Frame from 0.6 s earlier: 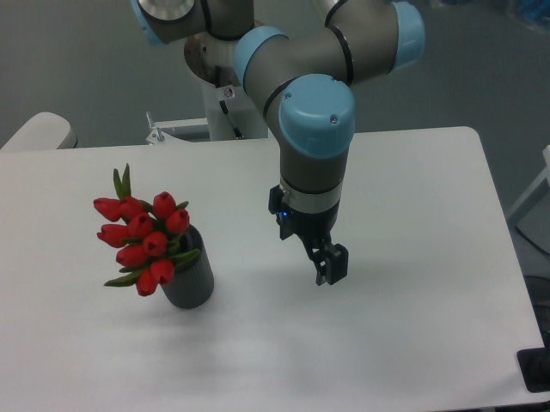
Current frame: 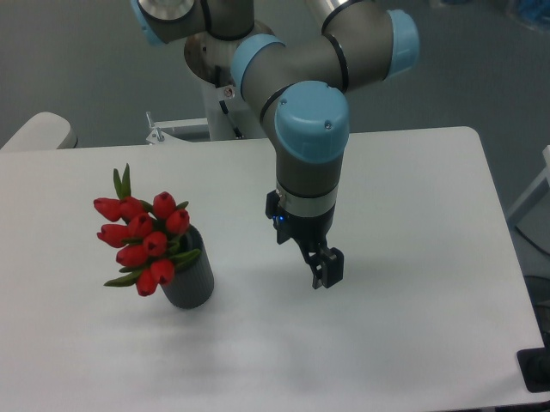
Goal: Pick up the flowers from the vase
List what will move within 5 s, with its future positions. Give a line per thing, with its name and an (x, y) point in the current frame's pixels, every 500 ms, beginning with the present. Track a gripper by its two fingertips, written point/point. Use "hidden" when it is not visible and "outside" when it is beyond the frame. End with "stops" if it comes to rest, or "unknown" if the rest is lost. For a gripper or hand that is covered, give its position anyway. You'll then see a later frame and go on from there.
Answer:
gripper: (319, 281)/(285, 240) (301, 290)/(264, 251) (281, 278)/(243, 239) (237, 249)/(201, 209) (199, 254)/(167, 212) (185, 256)/(155, 213) (174, 261)/(146, 217) (168, 263)/(141, 220) (158, 258)/(142, 234) (154, 257)/(145, 242) (159, 254)/(149, 241)

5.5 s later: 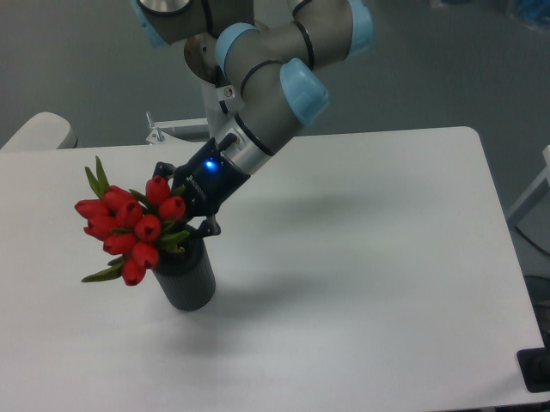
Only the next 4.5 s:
red tulip bouquet: (137, 227) (136, 213) (133, 188) (131, 163) (128, 137) (198, 152) (301, 225) (357, 280) (357, 295) (357, 311)
gripper: (154, 248)/(144, 234) (153, 237)/(141, 222) (154, 215)/(141, 201) (148, 196)/(135, 182) (140, 174)/(126, 159) (218, 188)/(201, 175) (317, 264)/(298, 252) (366, 307)/(348, 296) (369, 318)/(351, 307) (360, 323)/(342, 312)

